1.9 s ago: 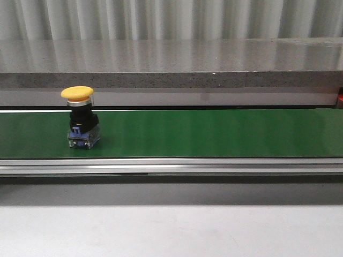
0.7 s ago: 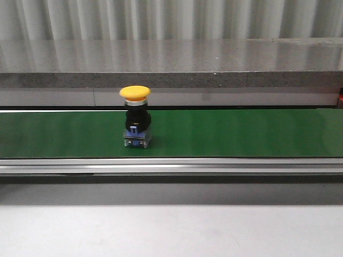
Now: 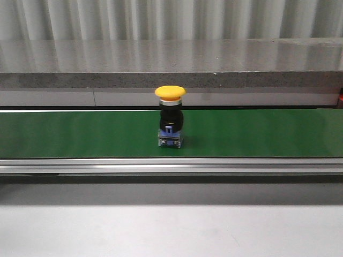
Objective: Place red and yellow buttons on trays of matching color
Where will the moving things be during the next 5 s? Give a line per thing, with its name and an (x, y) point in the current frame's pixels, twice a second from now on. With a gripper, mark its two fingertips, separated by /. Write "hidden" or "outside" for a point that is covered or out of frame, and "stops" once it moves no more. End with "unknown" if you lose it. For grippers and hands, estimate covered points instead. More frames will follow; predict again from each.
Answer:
yellow mushroom push button: (171, 116) (195, 115) (218, 115) (244, 115) (269, 112) (300, 99) hidden hidden hidden hidden hidden
red mushroom push button: hidden (1, 130) (6, 121) (23, 117) (46, 117) (69, 116) (91, 116) (114, 116) (136, 116) (160, 116) (182, 115)
robot's right gripper: outside outside outside (283, 71)/(317, 77) (253, 100)/(284, 103) (270, 90)/(288, 92) outside outside stops

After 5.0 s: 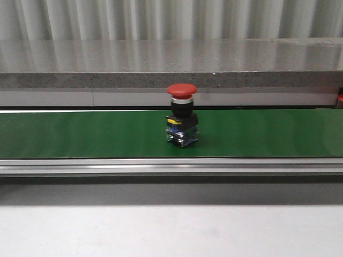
red mushroom push button: (182, 115) (206, 115) (230, 115) (254, 115) (278, 115) (292, 108) hidden hidden hidden hidden hidden
robot's right gripper: outside outside outside outside (283, 87)/(311, 93) (278, 96)/(293, 98) outside outside outside outside outside

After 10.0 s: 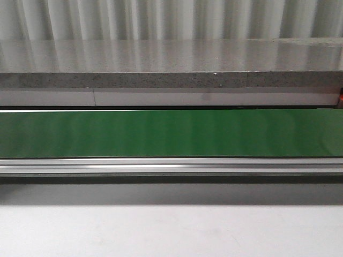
yellow mushroom push button: hidden hidden hidden hidden hidden hidden (7, 115) (19, 112) (41, 112) (63, 112) (85, 111)

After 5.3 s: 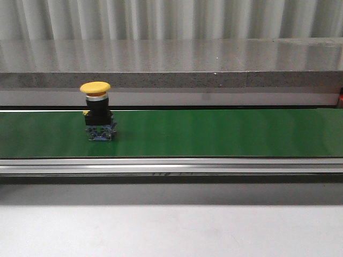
yellow mushroom push button: (99, 111) (122, 111) (143, 111) (165, 111) (187, 111) (209, 110) (231, 110) (253, 110) (274, 86) (287, 68) hidden
red mushroom push button: hidden hidden hidden (2, 128) (10, 116) (26, 115) (48, 115) (71, 115) (93, 114) (116, 114) (138, 114)
robot's right gripper: outside outside outside outside outside outside (265, 70)/(297, 75) (241, 100)/(264, 101) (244, 92)/(261, 94) (303, 30)/(323, 37) outside

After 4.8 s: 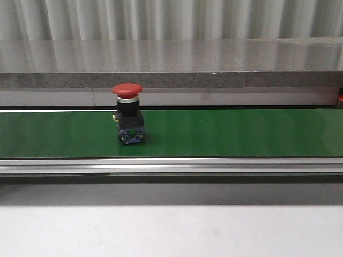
red mushroom push button: (129, 114) (151, 114) (174, 114) (197, 114) (218, 114) (242, 113) (268, 113) (293, 112) hidden hidden hidden
robot's right gripper: outside outside outside outside outside outside outside (301, 64)/(336, 74) (299, 96)/(317, 98) (331, 55)/outside outside

